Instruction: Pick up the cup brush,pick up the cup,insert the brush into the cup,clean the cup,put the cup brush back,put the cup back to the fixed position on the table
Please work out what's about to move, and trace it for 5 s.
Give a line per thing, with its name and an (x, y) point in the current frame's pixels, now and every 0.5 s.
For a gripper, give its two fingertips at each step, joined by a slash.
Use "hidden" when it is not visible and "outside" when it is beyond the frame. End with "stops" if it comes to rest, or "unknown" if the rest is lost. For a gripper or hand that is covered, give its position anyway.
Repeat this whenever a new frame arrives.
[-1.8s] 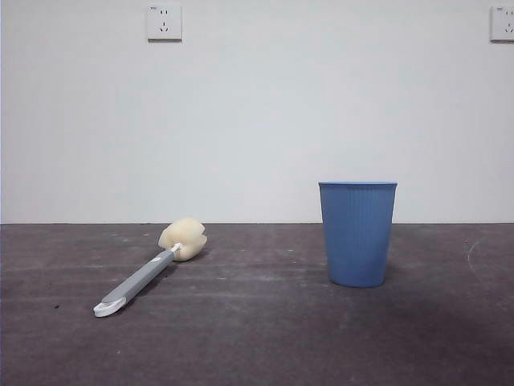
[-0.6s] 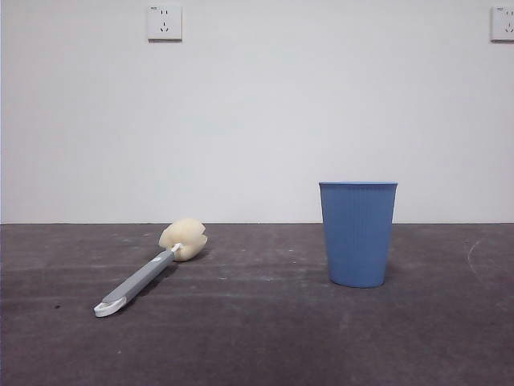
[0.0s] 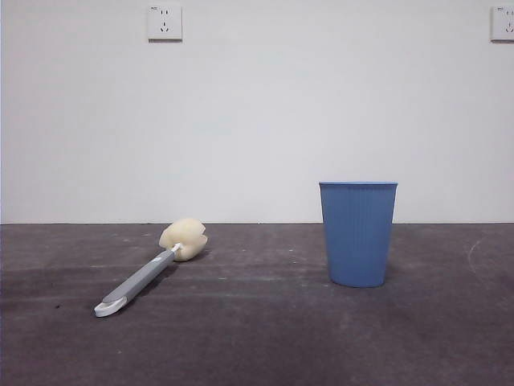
grey-handled sponge cup brush: (156, 263) (156, 263) (156, 263) (156, 263) (164, 264) (169, 220) (150, 100) (121, 30) (124, 27) (127, 27) (128, 28)
left gripper: outside (95, 221)/(179, 222) (99, 245)/(185, 251) (100, 277)/(177, 285) (115, 286)/(155, 294) (122, 235)/(141, 242) (99, 111)/(111, 112) (53, 30)/(60, 25) (36, 19)/(45, 14) stops
right gripper: outside outside outside outside outside outside (475, 74)/(512, 121) (445, 133)/(508, 180) (387, 214)/(454, 237) (347, 246)/(410, 254) (330, 250)/(383, 253)

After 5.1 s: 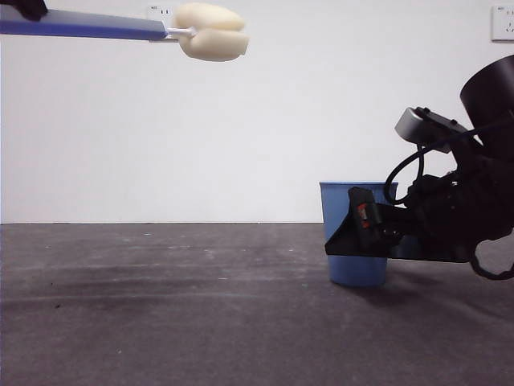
grey-handled sponge cup brush: (128, 28) (126, 33) (130, 41) (148, 78) (189, 133) (204, 156) (219, 182) (173, 176) (161, 166) (214, 174) (223, 183)
blue ribbed plastic cup: (357, 232) (357, 230) (385, 180) (451, 149) (463, 145) (421, 165) (376, 190) (372, 203) (374, 201) (369, 199) (369, 198)
left gripper: (35, 19)/(44, 14) (28, 22)/(37, 17) (13, 31)/(22, 25) (2, 66)/(8, 61) (22, 121)/(34, 113) (63, 150)/(74, 140) (102, 172)/(112, 162) (41, 152)/(44, 143) (10, 135)/(14, 127) (68, 150)/(81, 141) (102, 162)/(110, 154)
right gripper: (327, 250)/(377, 253) (325, 247)/(364, 249) (357, 206)/(390, 203) (463, 193)/(477, 177) (503, 201)/(497, 172) (456, 218)/(443, 182) (416, 243)/(390, 201) (415, 254)/(381, 209) (417, 252)/(381, 207) (411, 251)/(377, 206) (411, 252)/(377, 206)

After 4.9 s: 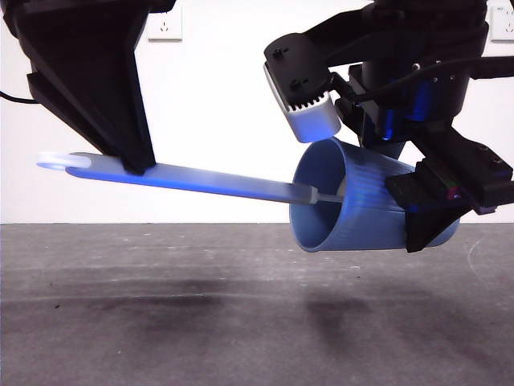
grey-handled sponge cup brush: (245, 187) (169, 171) (118, 73) (99, 52) (135, 181) (143, 229) (147, 260) (145, 266) stops
blue ribbed plastic cup: (369, 199) (369, 198) (364, 137) (361, 92) hidden hidden hidden hidden (361, 39) (349, 184) (348, 219)
left gripper: (140, 172)/(151, 165) (8, 136)/(9, 129) outside outside (88, 189)/(107, 189) (99, 245)/(123, 247) (103, 280)/(128, 283) (86, 299)/(146, 292) (83, 133)/(143, 100) (5, 71)/(15, 35) (0, 70)/(6, 34)
right gripper: (412, 251)/(377, 206) (407, 253)/(376, 207) (378, 191)/(380, 157) (357, 146)/(384, 121) outside outside outside outside (317, 56)/(390, 63) (316, 212)/(372, 203) (316, 241)/(371, 238)

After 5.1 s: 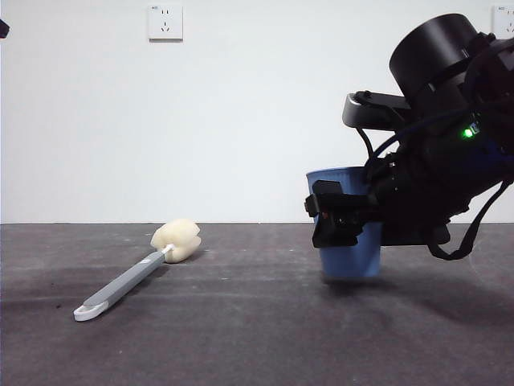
blue ribbed plastic cup: (348, 222) (349, 232) (350, 235) stops
left gripper: (0, 71)/(6, 34) (0, 71)/(6, 34) (0, 73)/(3, 36) (0, 76)/(2, 41) (0, 48)/(23, 15) (0, 31)/(33, 0) (0, 31)/(32, 0) (0, 33)/(37, 2) outside outside outside
right gripper: (316, 244)/(371, 241) (317, 254)/(372, 251) (329, 259)/(398, 256) (389, 123)/(464, 167) outside outside outside outside outside outside outside

